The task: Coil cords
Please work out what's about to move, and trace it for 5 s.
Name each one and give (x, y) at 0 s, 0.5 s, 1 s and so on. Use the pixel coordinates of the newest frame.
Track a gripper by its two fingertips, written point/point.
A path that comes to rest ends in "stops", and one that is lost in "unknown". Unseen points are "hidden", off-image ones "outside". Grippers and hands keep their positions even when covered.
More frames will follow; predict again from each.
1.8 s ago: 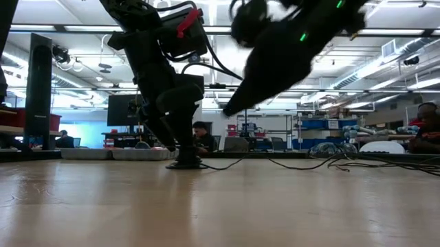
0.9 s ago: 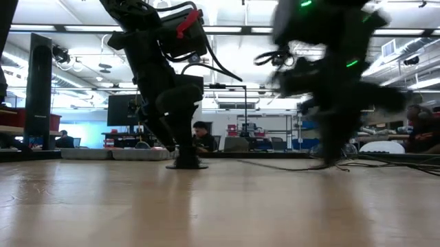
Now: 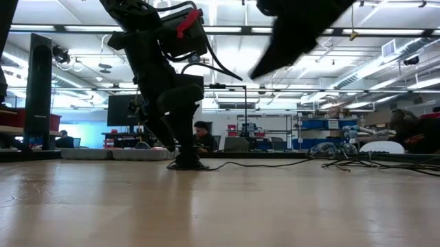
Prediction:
black cord: (329, 164) (329, 164) (329, 164) (331, 164) (334, 164) (335, 164) (335, 164) (343, 164) stops
robot's left gripper: (173, 150)/(191, 152) (173, 150)/(190, 152) (172, 151)/(190, 152) (166, 152)/(182, 155) (170, 151)/(187, 153) (174, 150)/(192, 151) (173, 151)/(191, 152) stops
robot's right gripper: (255, 80)/(255, 81) (214, 146)/(214, 143) (216, 177)/(216, 176) (365, 149)/(365, 149) (320, 131)/(320, 131) (221, 136)/(222, 136) (236, 176)/(236, 175) (425, 154)/(424, 154) (374, 147)/(372, 146) (227, 114)/(228, 118) (213, 163)/(214, 163)

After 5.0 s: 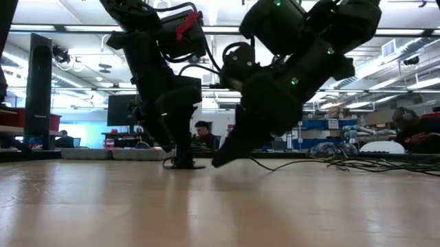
black cord: (342, 163) (350, 163) (353, 163) (349, 164) (349, 165) (351, 165) (360, 164) stops
robot's right gripper: (213, 163)/(214, 163) (358, 161)/(358, 160) (372, 139)/(370, 138) (247, 102)/(249, 106) (209, 157)/(213, 156) (268, 172)/(268, 172) outside (294, 93)/(293, 93) (219, 163)/(221, 161) (205, 162)/(208, 160) (215, 170)/(216, 169)

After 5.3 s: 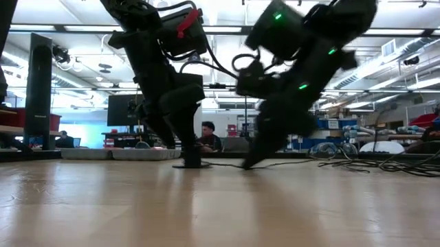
black cord: (359, 163) (362, 164) (360, 165) (360, 165) (357, 166) (350, 166) (343, 166) (320, 166) (281, 163) (265, 161) (265, 161)
black spool: (192, 157) (188, 157) (185, 157) (188, 157) (190, 157) (190, 157) (190, 157) (184, 157) (169, 156) (157, 156) (157, 156)
robot's left gripper: (173, 147)/(192, 149) (172, 147)/(190, 150) (170, 148)/(188, 150) (181, 132)/(198, 133) (182, 99)/(193, 97) (176, 101)/(183, 99) (181, 98)/(189, 95) (178, 107)/(183, 106) (163, 107)/(167, 103) (162, 103)/(166, 98) (154, 108)/(155, 101)
robot's right gripper: (249, 174)/(249, 174) (358, 145)/(358, 145) (373, 142)/(372, 142) (299, 133)/(298, 132) (287, 124)/(287, 124) (349, 140)/(349, 140) (372, 172)/(372, 172) (281, 174)/(281, 174) (200, 163)/(201, 163) (215, 119)/(215, 121) (305, 96)/(304, 98)

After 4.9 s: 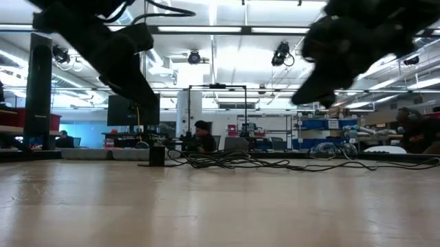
robot's left gripper: (157, 108)/(159, 103) (134, 112)/(132, 102) (127, 111)/(122, 99) (127, 74)/(117, 54) (121, 65)/(106, 42) (118, 67)/(93, 41) (118, 61)/(93, 34) (118, 57)/(92, 29) (119, 57)/(96, 28) (119, 57)/(99, 31) (103, 42)/(102, 40)
robot's right gripper: (288, 101)/(288, 102) (338, 89)/(337, 91) (347, 95)/(346, 97) stops

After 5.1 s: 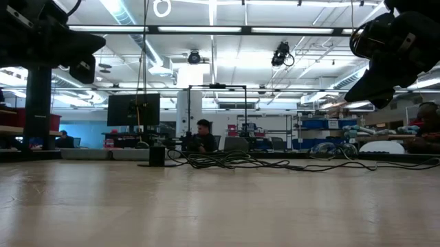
robot's right gripper: (347, 97)/(346, 99) (347, 97)/(346, 99) (347, 97)/(346, 99) (347, 98)/(346, 99) (347, 98)/(345, 99) (357, 85)/(355, 86) (369, 77)/(369, 77) (358, 74)/(358, 74) (354, 75)/(354, 75) (353, 75)/(352, 76) (353, 115)/(352, 115)

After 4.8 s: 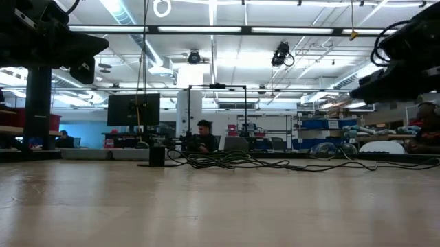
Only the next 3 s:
robot's right gripper: (351, 94)/(351, 94) (357, 131)/(357, 131) stops

